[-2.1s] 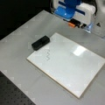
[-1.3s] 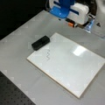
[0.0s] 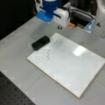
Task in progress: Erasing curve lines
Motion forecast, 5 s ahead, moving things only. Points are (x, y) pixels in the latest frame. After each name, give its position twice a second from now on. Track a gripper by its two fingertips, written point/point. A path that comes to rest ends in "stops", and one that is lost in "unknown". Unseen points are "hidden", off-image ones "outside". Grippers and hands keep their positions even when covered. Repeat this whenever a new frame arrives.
gripper: (48, 22)/(59, 28) (43, 22)/(53, 28) (38, 26)/(48, 32) (35, 27)/(45, 33) (34, 31)/(43, 37) (33, 31)/(41, 38) (33, 33)/(40, 40) (35, 35)/(42, 42) (35, 35)/(42, 42) (36, 36)/(43, 42) (37, 37)/(45, 44)

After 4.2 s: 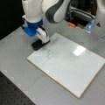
black whiteboard eraser: (41, 43) (41, 43) (41, 43) (41, 43) (41, 43) (40, 43) (40, 42) (39, 38) (39, 36) (40, 36) (41, 36)
gripper: (35, 35)/(42, 42) (36, 36)/(44, 43) (37, 38)/(45, 44) (37, 39)/(45, 46) (37, 39)/(45, 46) (39, 41)/(43, 45) (38, 41)/(43, 45) (38, 36)/(43, 39) (38, 33)/(42, 37) (40, 34)/(43, 38) (40, 33)/(42, 38)

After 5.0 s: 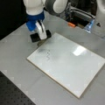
black whiteboard eraser: (41, 36) (40, 39) (43, 41) (45, 42) (45, 43) (46, 43) (46, 43) (47, 44) (48, 45) (48, 46) (49, 47)
gripper: (40, 33)/(42, 38) (39, 36)/(41, 41) (42, 38)/(44, 43) (44, 39)/(46, 44) (45, 39)/(46, 44) (46, 40)/(46, 45) (46, 40)/(46, 45) (47, 41)/(48, 46) (48, 42)/(48, 47) (49, 43)/(49, 48) (49, 44)/(49, 49)

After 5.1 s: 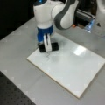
black whiteboard eraser: (49, 47) (50, 49) (51, 51) (50, 53) (50, 54) (50, 54) (51, 54) (51, 55) (51, 55) (52, 56) (52, 57)
gripper: (49, 45)/(49, 49) (50, 47)/(50, 52) (50, 48)/(51, 53) (50, 51)/(51, 55) (50, 51)/(51, 56) (50, 51)/(51, 56) (50, 52)/(51, 56) (50, 52)/(51, 56) (51, 52)/(52, 57) (51, 54)/(53, 58) (51, 54)/(53, 59)

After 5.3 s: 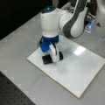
black whiteboard eraser: (53, 58) (56, 61) (58, 63) (51, 62) (42, 56) (39, 49) (40, 41) (41, 33) (38, 32) (37, 36) (37, 39)
gripper: (52, 55)/(54, 60) (55, 58)/(57, 63) (57, 60)/(59, 65) (53, 60)/(54, 66) (39, 52)/(41, 57) (36, 48)/(39, 53) (39, 38)/(44, 42) (40, 30)/(45, 33) (35, 31)/(40, 34) (35, 37)/(40, 40) (35, 40)/(41, 43)

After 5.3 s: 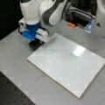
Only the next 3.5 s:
black whiteboard eraser: (37, 41) (38, 42) (38, 43) stops
gripper: (35, 39)/(40, 42) (36, 41)/(41, 43) (36, 42)/(41, 45) (35, 42)/(43, 46) (35, 35)/(43, 40) (40, 32)/(47, 38) (48, 34)/(56, 39) (54, 36)/(64, 42)

